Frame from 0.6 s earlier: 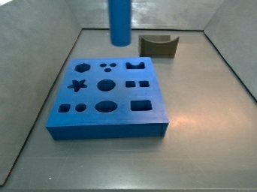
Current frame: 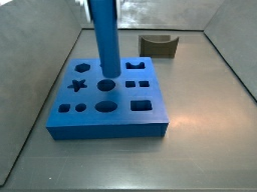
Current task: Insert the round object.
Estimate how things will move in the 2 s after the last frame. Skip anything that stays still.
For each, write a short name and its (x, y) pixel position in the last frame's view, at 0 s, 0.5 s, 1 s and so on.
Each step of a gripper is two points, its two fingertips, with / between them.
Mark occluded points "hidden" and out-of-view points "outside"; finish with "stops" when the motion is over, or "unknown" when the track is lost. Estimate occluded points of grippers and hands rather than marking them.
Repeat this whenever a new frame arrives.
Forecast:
blue cylinder peg: (107, 35) (103, 46) (102, 55) (104, 61) (104, 66)
robot gripper: (91, 22)/(118, 20) (87, 33)/(113, 32) (87, 43)/(112, 42) (91, 51)/(114, 50) (91, 57)/(114, 56)

